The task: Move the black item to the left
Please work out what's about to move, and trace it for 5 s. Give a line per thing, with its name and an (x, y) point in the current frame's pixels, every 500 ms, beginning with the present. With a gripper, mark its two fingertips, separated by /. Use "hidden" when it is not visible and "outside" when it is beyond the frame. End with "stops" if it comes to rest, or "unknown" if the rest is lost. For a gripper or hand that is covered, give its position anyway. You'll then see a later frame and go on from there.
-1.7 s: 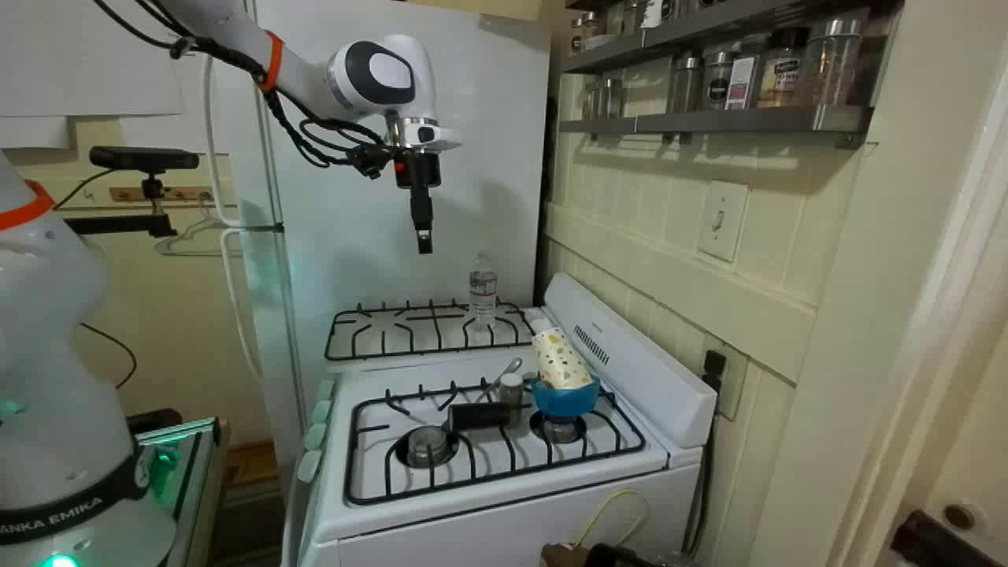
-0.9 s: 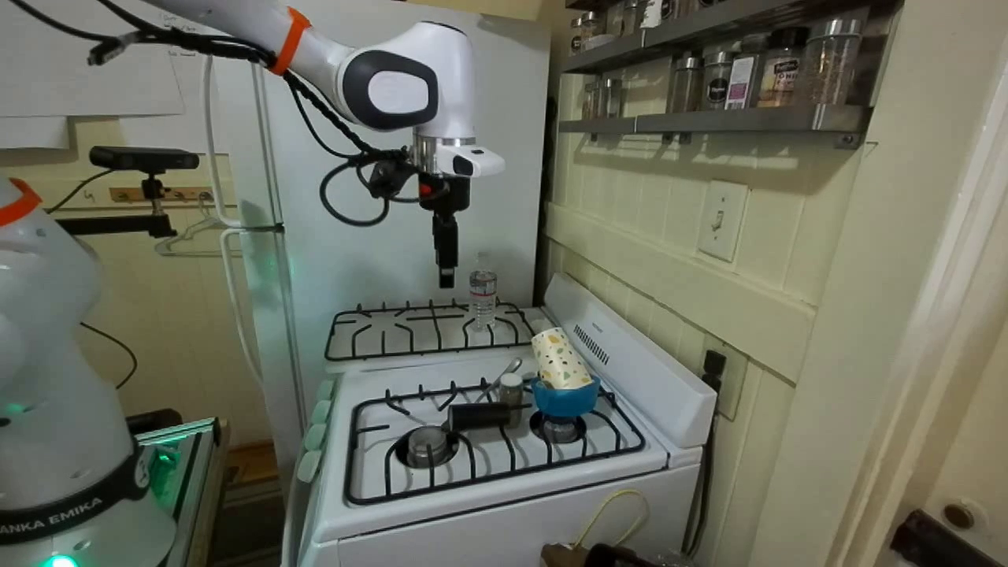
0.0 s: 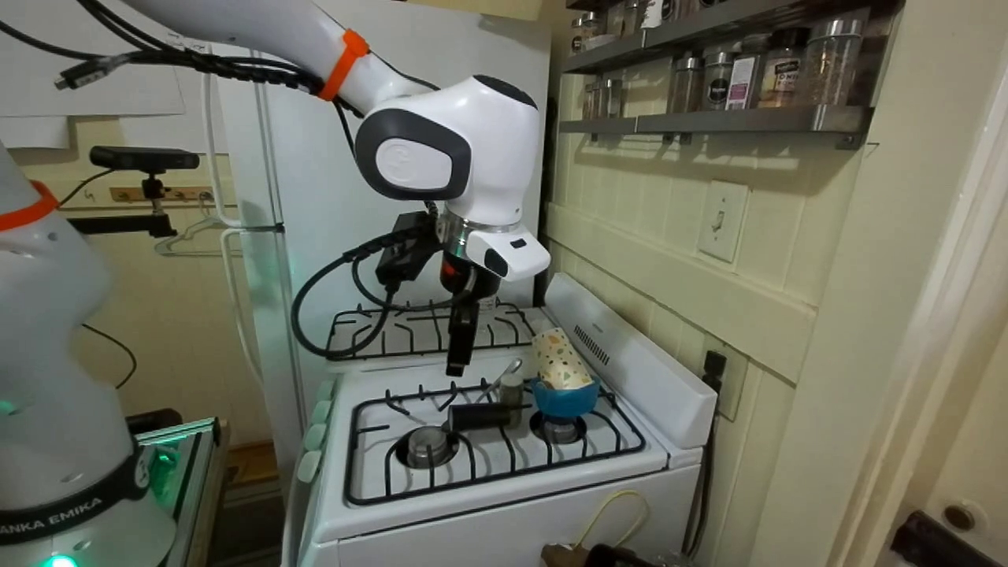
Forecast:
gripper: (454, 375)/(457, 334) (493, 448)/(496, 399) (502, 452)/(505, 404) (521, 432)/(513, 389) (526, 432)/(515, 391) (512, 433)/(505, 390) (505, 434)/(503, 404) (510, 436)/(508, 410) (513, 418)/(512, 417) (513, 424)/(510, 402) (511, 420)/(505, 381)

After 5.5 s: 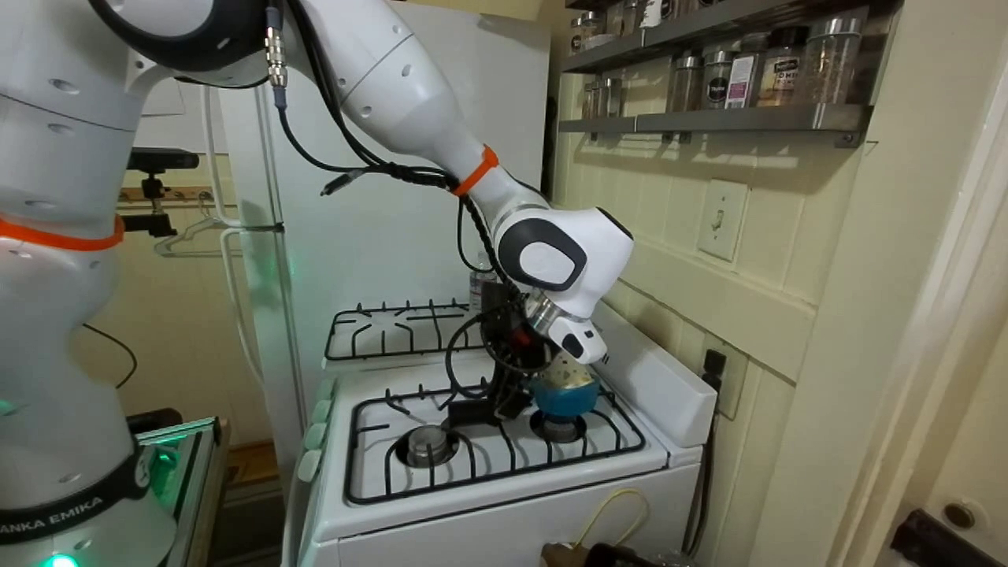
black rectangular item: (477, 413) (477, 413) (477, 413) (477, 413) (478, 413) (479, 410) (481, 391) (469, 353) (452, 323) (444, 314) (455, 297)
gripper: (491, 425)/(489, 398) (495, 432)/(492, 403) (507, 432)/(504, 408) (509, 431)/(506, 412) (509, 433)/(506, 407) (507, 426)/(506, 410) (513, 402)/(509, 386) (504, 357)/(496, 343) (481, 312)/(468, 301) (469, 298)/(453, 288) (481, 285)/(463, 279)

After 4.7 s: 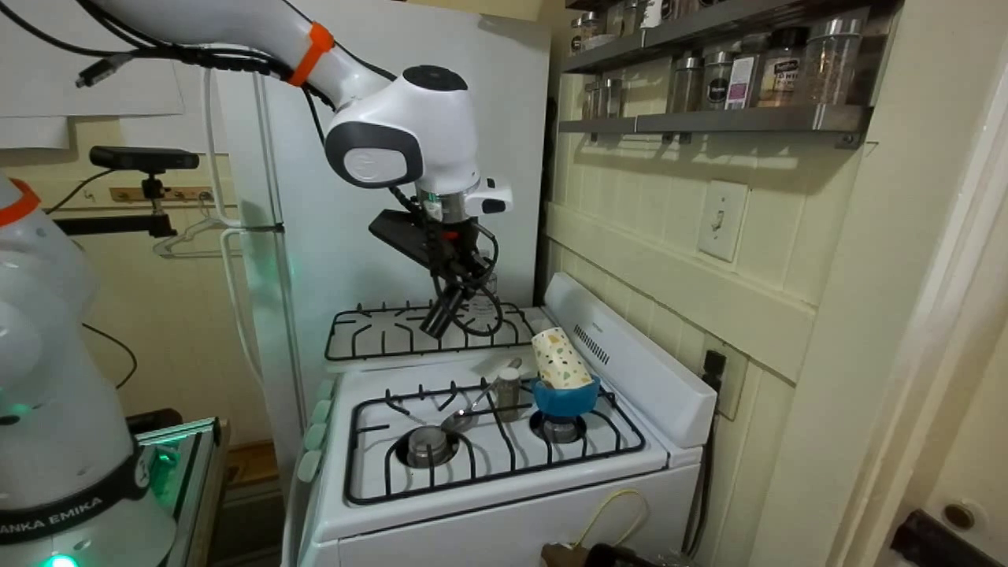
black rectangular item: (443, 312) (464, 285) (455, 258) (431, 270) (441, 302) (446, 299) (451, 296) (455, 298) (455, 302) (454, 310) (454, 319)
gripper: (468, 298)/(452, 288) (480, 270)/(462, 267) (465, 243)/(447, 241) (436, 252)/(418, 249) (445, 284)/(427, 283) (455, 281)/(437, 281) (461, 273)/(444, 274) (458, 280)/(441, 280) (455, 282)/(439, 283) (455, 286)/(439, 286) (457, 284)/(428, 283)

